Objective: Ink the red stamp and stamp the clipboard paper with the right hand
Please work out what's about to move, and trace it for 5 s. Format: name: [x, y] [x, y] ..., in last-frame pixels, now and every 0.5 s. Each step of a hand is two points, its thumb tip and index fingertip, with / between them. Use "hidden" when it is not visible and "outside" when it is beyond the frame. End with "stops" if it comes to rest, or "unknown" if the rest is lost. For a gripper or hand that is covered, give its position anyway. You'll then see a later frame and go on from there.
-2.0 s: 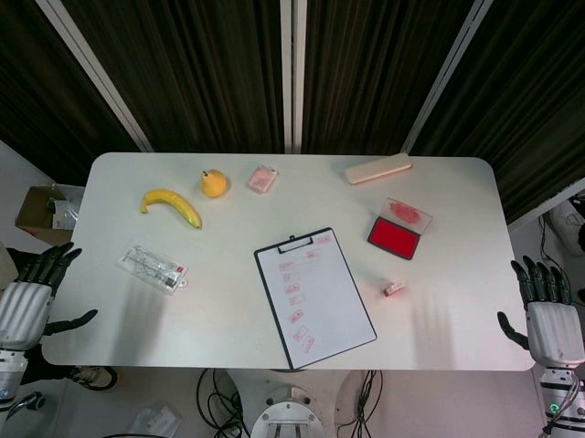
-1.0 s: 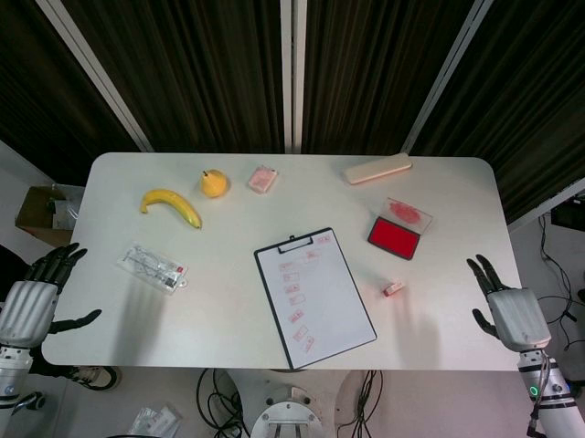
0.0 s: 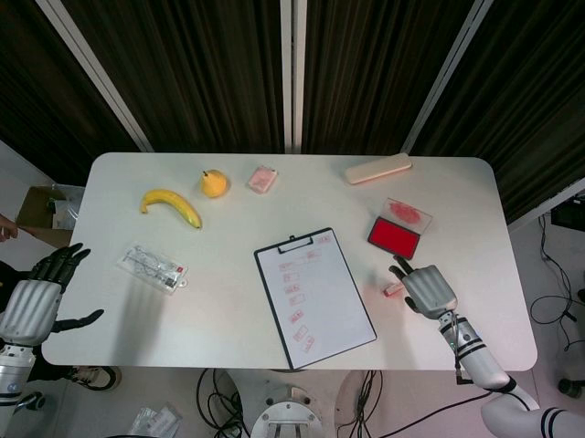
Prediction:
small red and white stamp: [394, 288] [394, 288] [394, 288] [394, 288] [394, 288] [395, 285] [405, 262] [409, 239] [405, 234] stops
right robot hand: [407, 298]/[390, 268] [400, 296]/[388, 273] [399, 294]/[388, 274] [398, 292]/[388, 274] [398, 291]/[389, 276] [399, 288]/[392, 275] [410, 266]/[405, 252] [413, 243]/[408, 229] [408, 239]/[404, 225] stops
human hand: [5, 237]/[16, 237] [26, 266]/[43, 259] [24, 177]/[34, 177] [64, 211]/[75, 212] [35, 244]/[46, 245] [42, 222]/[50, 222] [50, 195]/[57, 196] [56, 215]/[64, 214] [44, 239]/[52, 239] [44, 199]/[49, 200] [48, 199]/[55, 199]

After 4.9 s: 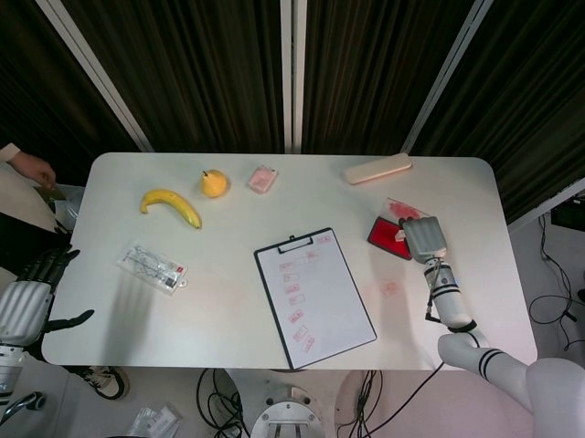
small red and white stamp: [403, 235] [401, 235] [380, 223] [344, 243] [333, 248] [329, 246] [326, 245] [326, 246] [326, 246] [326, 247] [324, 241]
right robot hand: [407, 240]/[402, 226] [406, 240]/[401, 226] [387, 227]/[382, 214] [349, 247]/[342, 233] [338, 252]/[332, 238] [334, 251]/[327, 236] [331, 250]/[323, 235] [331, 251]/[324, 236] [331, 251]/[324, 237] [330, 251]/[324, 238] [329, 246]/[323, 232]
left robot hand: [93, 311]/[80, 251] [92, 310]/[78, 251] [91, 311]/[77, 251] [87, 314]/[72, 253] [85, 313]/[69, 253] [82, 314]/[66, 253] stops
human hand: [47, 187]/[53, 187] [52, 232]/[61, 231] [45, 235]/[53, 233] [51, 200]/[60, 202] [52, 220]/[60, 220] [49, 227]/[56, 227] [54, 209]/[61, 209] [46, 212]/[52, 211] [32, 223]/[37, 221] [42, 210]/[49, 210] [54, 206]/[62, 207]

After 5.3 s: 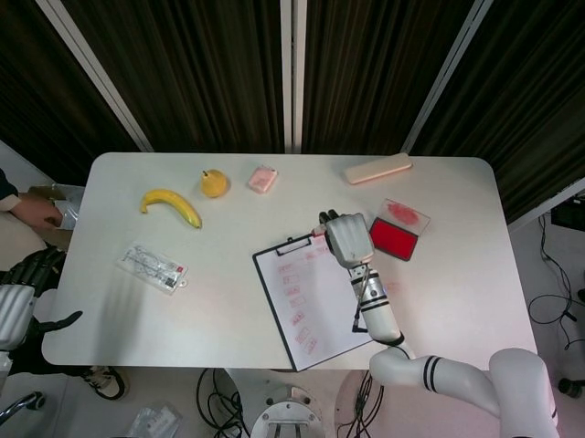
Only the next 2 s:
small red and white stamp: [322, 229] [369, 266] [390, 280] [389, 285] [388, 287]
right robot hand: [327, 234]/[322, 220] [376, 269]/[370, 255] [396, 284]/[390, 270] [394, 289]/[387, 274] [395, 291]/[385, 269]
left robot hand: [81, 312]/[66, 252] [90, 315]/[75, 255] stops
human hand: [51, 226]/[59, 225] [48, 226]/[57, 226] [56, 199]/[64, 198] [46, 222]/[54, 220] [44, 225]/[51, 223]

